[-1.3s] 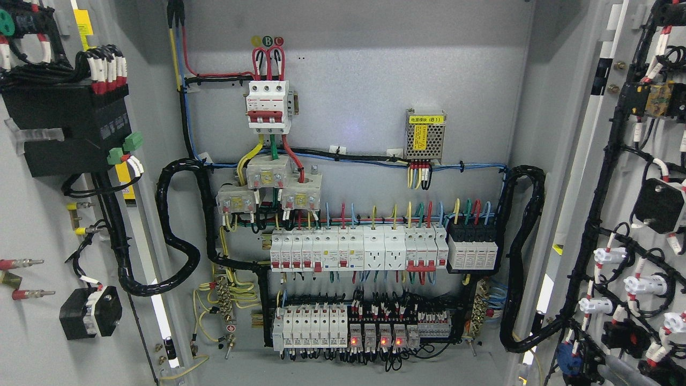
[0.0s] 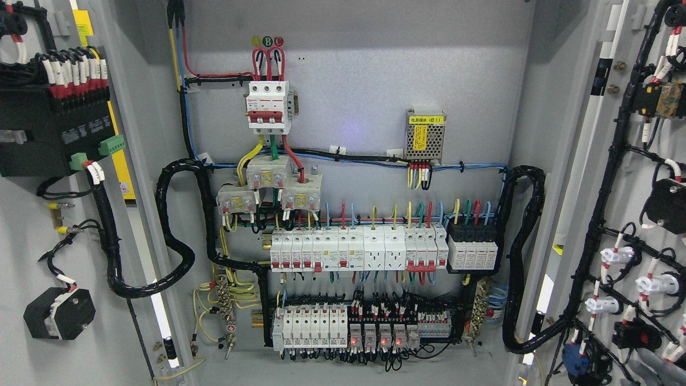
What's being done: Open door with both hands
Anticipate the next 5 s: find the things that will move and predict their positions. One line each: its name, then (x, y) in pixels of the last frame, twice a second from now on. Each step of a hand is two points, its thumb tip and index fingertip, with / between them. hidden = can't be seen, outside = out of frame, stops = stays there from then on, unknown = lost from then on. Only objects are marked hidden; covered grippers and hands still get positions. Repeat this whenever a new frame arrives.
left hand: outside outside outside outside outside outside outside (32, 385)/(12, 380) (85, 385)/(65, 379) outside outside
right hand: (621, 381)/(628, 361) (642, 379)/(653, 359) (673, 385)/(681, 367) outside outside outside outside outside outside outside outside

